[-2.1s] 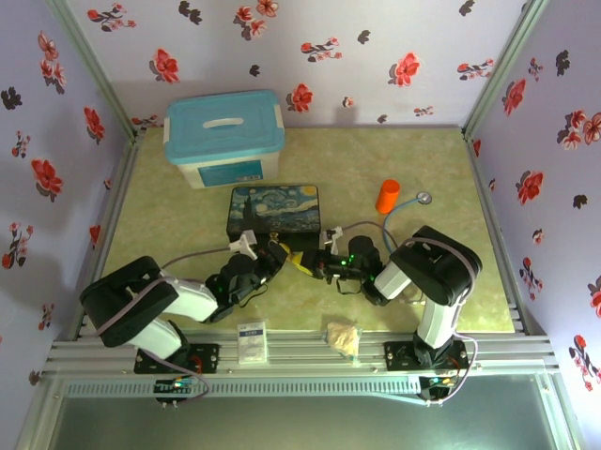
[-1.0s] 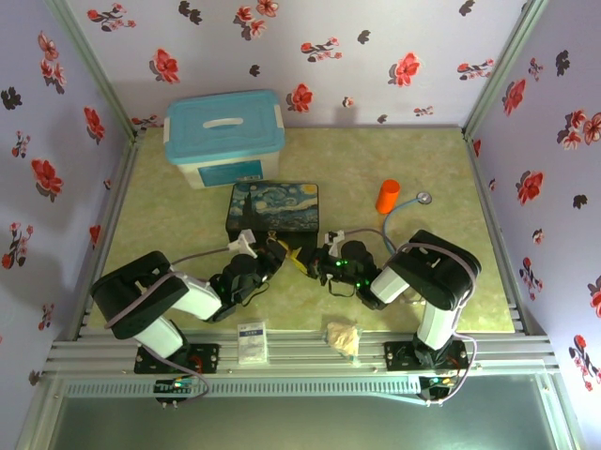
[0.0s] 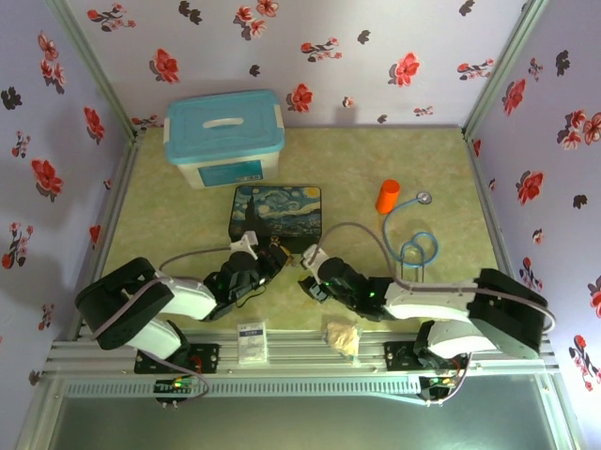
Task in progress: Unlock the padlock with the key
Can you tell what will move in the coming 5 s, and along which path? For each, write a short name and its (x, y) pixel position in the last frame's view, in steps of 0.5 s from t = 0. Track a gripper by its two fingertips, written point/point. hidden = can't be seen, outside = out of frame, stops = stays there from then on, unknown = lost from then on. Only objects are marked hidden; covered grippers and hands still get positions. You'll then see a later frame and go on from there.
brass padlock: (281, 249) (279, 248) (278, 247) (279, 247) (279, 249) (278, 254) (277, 258) (272, 261) (264, 262) stops
small key on a ring: (293, 262) (291, 261) (289, 260) (289, 260) (288, 263) (286, 269) (284, 274) hidden hidden hidden hidden
robot's left gripper: (287, 253)/(288, 251) (287, 252)/(288, 250) (285, 251)/(286, 250) (285, 251)/(286, 249) (283, 258)/(287, 253) (286, 262)/(287, 260) (280, 268)/(283, 266) (271, 267)/(275, 266) (263, 268)/(266, 268) stops
robot's right gripper: (304, 275)/(314, 266) (291, 265)/(295, 260) (292, 261)/(292, 261) (290, 263)/(290, 263) (289, 270)/(289, 270) (291, 274)/(291, 274) (294, 269)/(301, 264) (315, 252)/(321, 250) (326, 250)/(333, 248) stops

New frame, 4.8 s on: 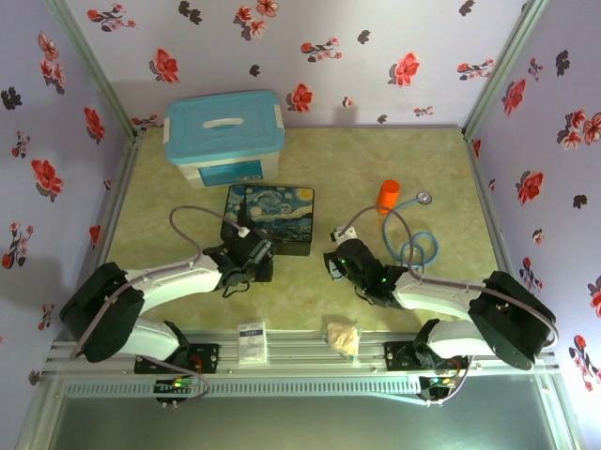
robot's left gripper: (261, 267)/(267, 267) (259, 271)/(266, 271) (255, 270)/(263, 271) (261, 274)/(272, 276) (237, 250)/(268, 248) (224, 247)/(253, 240) (224, 256)/(252, 248) (223, 257)/(250, 250) (222, 257)/(250, 250) (220, 253)/(247, 246) (219, 245)/(247, 238)
robot's right gripper: (329, 253)/(335, 251) (330, 253)/(336, 251) (331, 254)/(337, 252) (331, 254)/(337, 252) (302, 262)/(329, 256) (267, 271)/(282, 268) (260, 269)/(273, 267) (260, 269)/(267, 268) (258, 268)/(268, 267) (260, 266)/(263, 266) (268, 259)/(268, 259)

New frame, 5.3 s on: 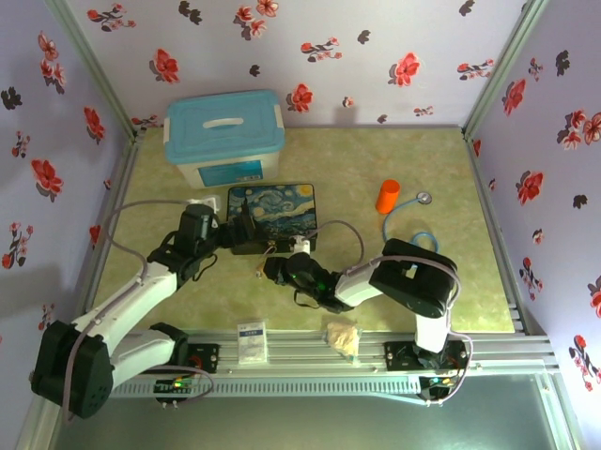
brass padlock: (266, 261) (266, 261) (266, 261) (266, 260) (267, 258) (269, 250) (279, 245) (292, 242) (304, 251) (325, 260) (345, 266)
small key on a ring: (258, 275) hidden hidden (258, 275) (258, 272) (258, 262) (266, 254) (278, 250) (291, 260) (315, 271) (340, 278)
robot's right gripper: (267, 261)/(275, 263) (260, 268)/(277, 269) (261, 268)/(275, 268) (260, 265)/(266, 265) (265, 264)/(267, 265) (266, 256)/(267, 257) (274, 245)/(275, 247) (287, 245)/(288, 246) (298, 255)/(299, 257) (317, 263)/(320, 265) (341, 270)/(350, 273)

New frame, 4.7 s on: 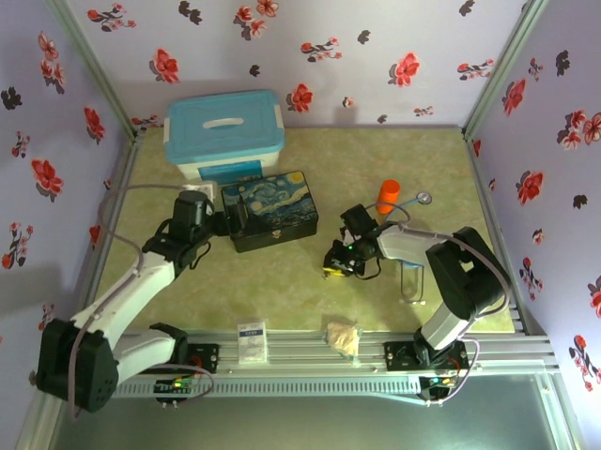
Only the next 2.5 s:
brass padlock: (334, 263) (352, 268) stops
small key on a ring: (326, 276) (349, 280) stops
robot's left gripper: (211, 213)/(240, 209) (218, 246)/(248, 245) (190, 231)/(223, 225) (150, 220)/(183, 213) (151, 215)/(183, 206) (157, 213)/(189, 207)
robot's right gripper: (327, 268)/(332, 271) (350, 270)/(360, 273) (359, 238)/(389, 240) (425, 221)/(457, 233) (420, 208)/(451, 219) (409, 201)/(440, 209)

